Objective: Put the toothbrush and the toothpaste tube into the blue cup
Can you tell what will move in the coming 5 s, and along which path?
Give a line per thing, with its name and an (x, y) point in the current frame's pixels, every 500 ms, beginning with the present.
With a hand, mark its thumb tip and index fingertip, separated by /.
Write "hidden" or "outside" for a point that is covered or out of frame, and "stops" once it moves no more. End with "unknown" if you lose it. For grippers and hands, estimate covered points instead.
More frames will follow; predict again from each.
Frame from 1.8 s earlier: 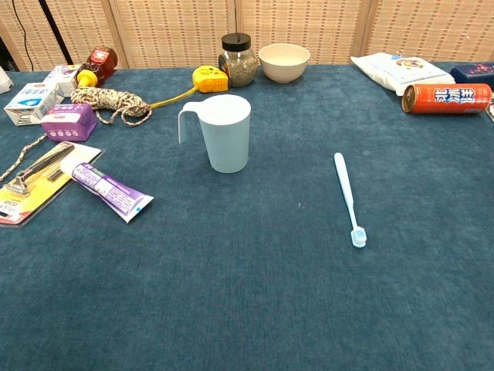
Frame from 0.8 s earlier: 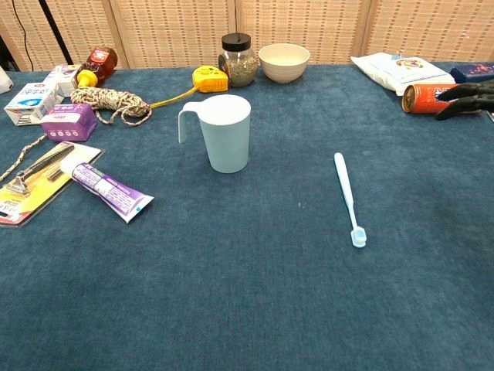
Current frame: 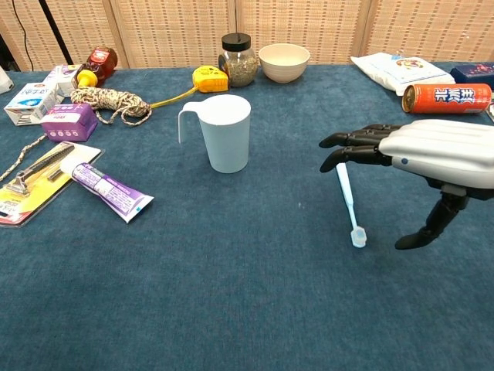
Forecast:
light blue toothbrush: (349, 199) (349, 199) (349, 199) (349, 199) (356, 198) (365, 193) (368, 189) stops
right robot hand: (396, 246)/(321, 170) (350, 250)/(288, 176) (340, 244)/(284, 174) (337, 241)/(287, 176) (361, 231)/(313, 173) (397, 215)/(346, 158) (402, 201)/(363, 153) (373, 196)/(355, 162) (357, 193)/(348, 169) (354, 193)/(350, 176) (356, 195)/(356, 181)

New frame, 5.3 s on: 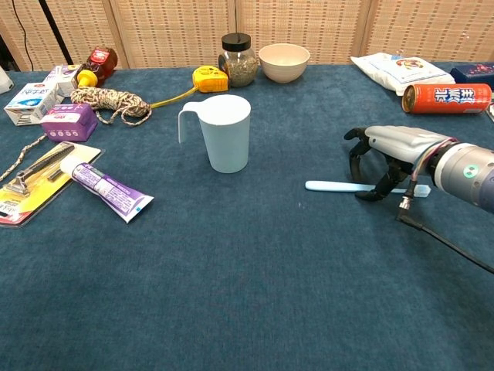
light blue toothbrush: (367, 188) (367, 163) (332, 101) (264, 39) (193, 33) (163, 45) (160, 60) (181, 58) (210, 75) (206, 116) (206, 115)
right robot hand: (356, 195)/(357, 182) (359, 171)/(360, 158) (324, 109)/(328, 95) (258, 46)/(265, 32) (188, 39)/(196, 27) (156, 50)/(165, 40) (153, 66)/(163, 57) (172, 59)/(182, 52) (203, 76)/(211, 69) (212, 97)/(212, 87) (223, 73)/(219, 57)

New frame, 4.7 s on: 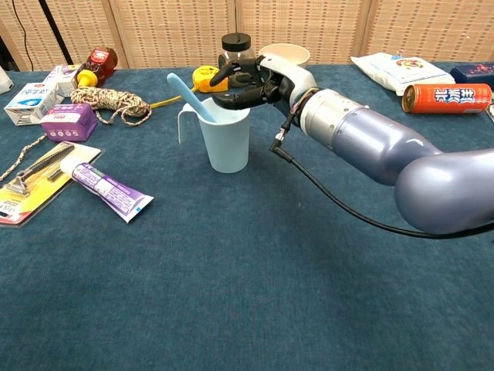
purple toothpaste tube: (107, 188) (107, 188) (107, 188) (107, 188) (107, 188) (107, 188) (107, 188) (104, 188) (99, 178) (94, 154) (75, 106)
right robot hand: (213, 96)/(211, 84) (230, 58)/(224, 39) (406, 26)/(401, 0) outside outside outside outside outside outside outside outside
left robot hand: outside outside outside outside (0, 199)/(77, 127) (39, 210)/(117, 143) (99, 217)/(161, 171) (109, 214)/(144, 185) (113, 205)/(132, 180) (105, 179)/(118, 154) (78, 126)/(88, 95)

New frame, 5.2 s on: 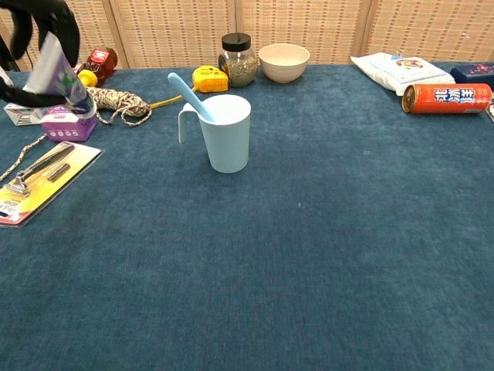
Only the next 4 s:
purple toothpaste tube: (64, 83) (125, 0) (186, 17) (215, 39) (224, 68) (229, 85) (227, 94) (226, 103) (225, 106)
left robot hand: (64, 100)/(72, 65) outside (205, 0)/(193, 0) (215, 17)/(202, 6) (230, 51)/(223, 28) (235, 72)/(231, 45) (227, 74)/(228, 40) (214, 57)/(223, 14) (150, 32)/(158, 1)

